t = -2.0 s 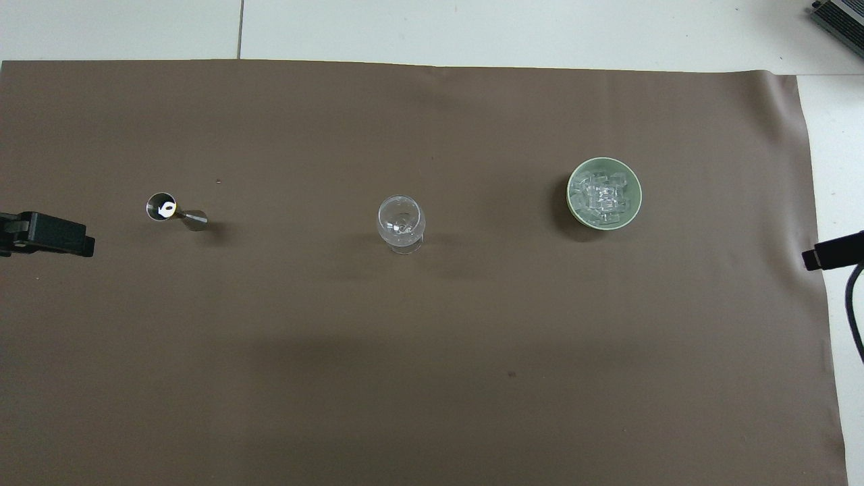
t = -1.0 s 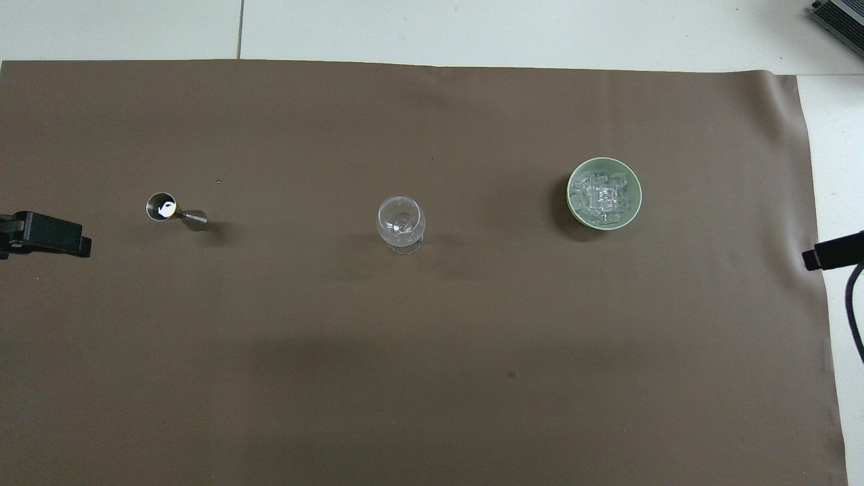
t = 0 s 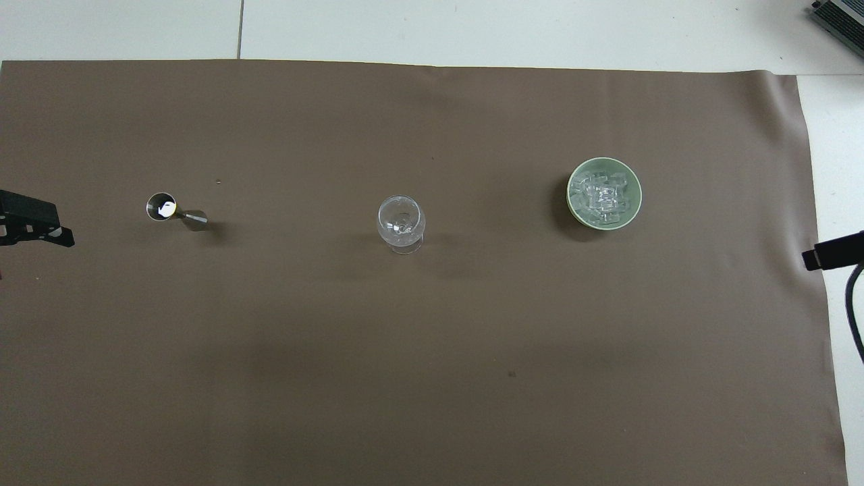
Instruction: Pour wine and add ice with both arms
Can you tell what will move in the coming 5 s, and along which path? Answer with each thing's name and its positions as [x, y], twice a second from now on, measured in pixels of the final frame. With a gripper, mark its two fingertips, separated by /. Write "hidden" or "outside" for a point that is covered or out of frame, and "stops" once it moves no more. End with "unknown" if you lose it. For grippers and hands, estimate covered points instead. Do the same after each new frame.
robot's left gripper: [66, 239]/outside [61, 217]/[18, 271] [64, 201]/[37, 263] [66, 206]/[55, 265] [80, 204]/[84, 259] [76, 211]/[93, 256] [105, 218]/[124, 259] [125, 211]/[147, 252] [131, 209]/[155, 248] [155, 200]/[182, 237] [166, 191]/[194, 228]

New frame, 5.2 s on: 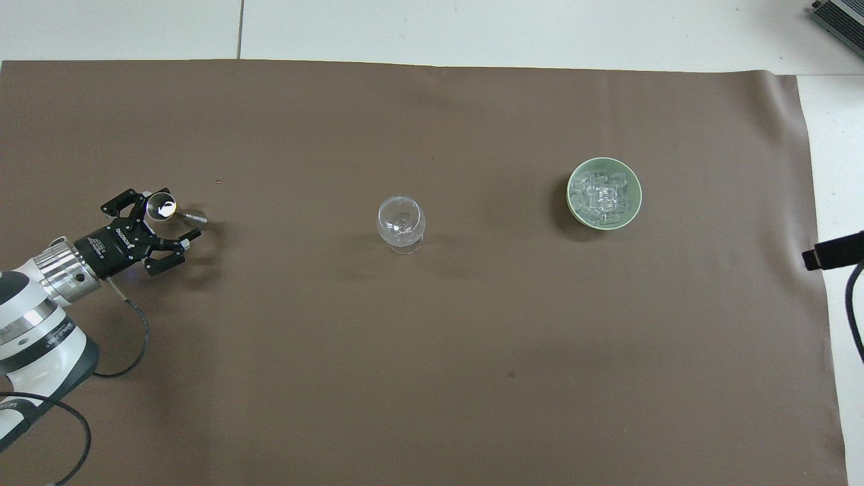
steel jigger: [177, 212] [177, 212] [177, 212] [175, 211] [175, 211] [175, 210] [177, 202] [195, 190] [220, 182] [253, 183] [279, 186]
robot's left gripper: [168, 191]/[197, 227] [166, 192]/[195, 228] [176, 195]/[195, 219] [182, 199]/[193, 213] [184, 202]/[191, 210] [184, 202]/[191, 210] [186, 194]/[193, 202] [200, 175]/[207, 185] [230, 174]/[237, 184] [263, 175]/[270, 185] [288, 178]/[295, 189]

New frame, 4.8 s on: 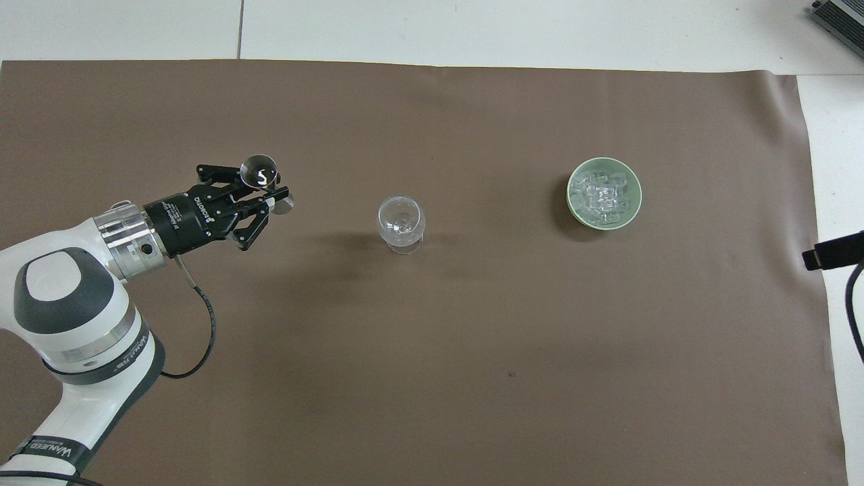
steel jigger: [269, 184] [302, 190] [323, 193] [339, 200] [346, 203] [355, 209] [353, 207] stops
robot's left gripper: [278, 176]/[285, 187] [310, 184]/[317, 194] [329, 185]/[336, 196] [344, 192]/[351, 203] [350, 195]/[357, 207] [359, 198]/[364, 210] [360, 195]/[365, 207] [358, 186]/[363, 198] stops

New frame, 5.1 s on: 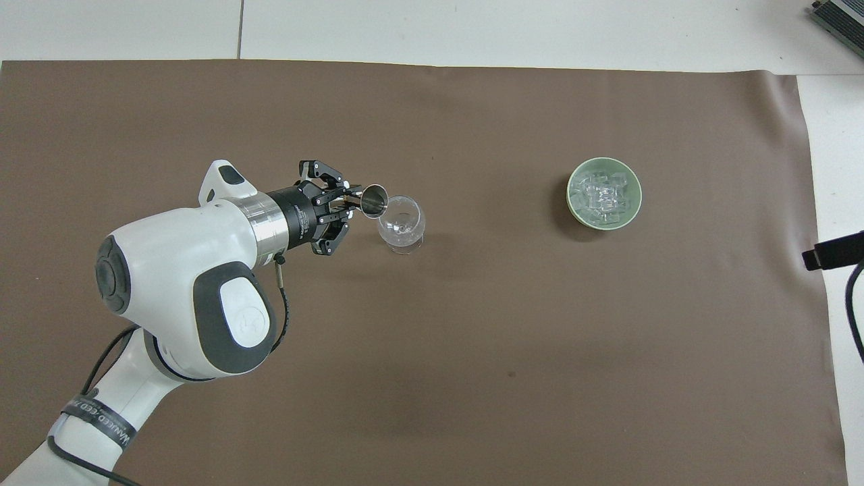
steel jigger: [352, 201] [352, 201] [355, 195] [357, 194] [359, 195] [362, 195] [362, 192] [363, 188] [360, 179] [356, 175] [354, 174]
robot's left gripper: [356, 185]/[358, 198] [356, 185]/[357, 198] [357, 179]/[357, 192] [357, 178]/[357, 191] [360, 179]/[359, 191] [361, 179]/[358, 191] [361, 175]/[358, 187] [362, 171]/[359, 183] [359, 162]/[355, 174] stops

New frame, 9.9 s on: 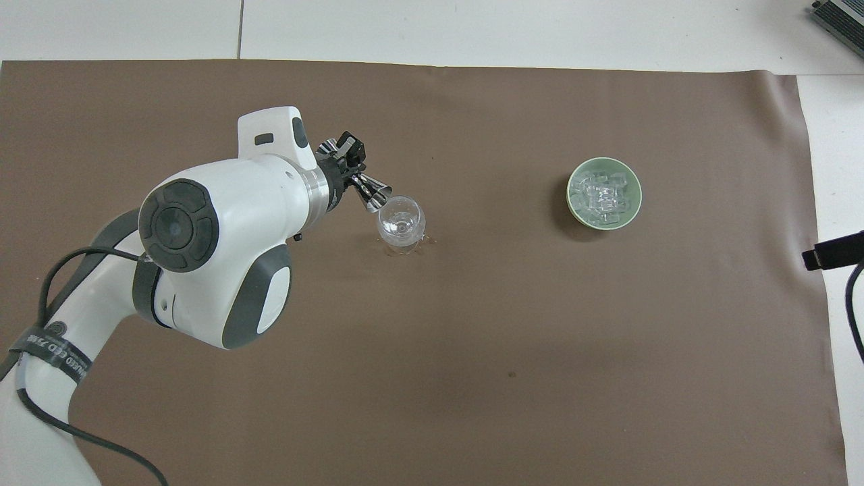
steel jigger: [356, 174] [341, 185] [306, 198] [258, 203] [203, 205] [168, 204] [162, 204] [158, 212] [163, 220] [170, 224] [171, 223]
robot's left gripper: [359, 163]/[352, 174] [345, 171]/[340, 183] [310, 183]/[307, 196] [266, 194]/[264, 208] [213, 203]/[213, 216] [179, 199]/[181, 212] [173, 198]/[176, 210] [173, 203]/[177, 214] [174, 210]/[179, 220] [182, 214]/[187, 224] [182, 214]/[187, 223]
robot's right gripper: outside/[811, 260] outside/[811, 260] outside/[811, 260] outside/[811, 260] outside/[829, 270] outside/[817, 244] [755, 235]/[695, 227] [664, 230]/[612, 224] [655, 222]/[605, 219] [649, 206]/[599, 204] [633, 200]/[587, 197]

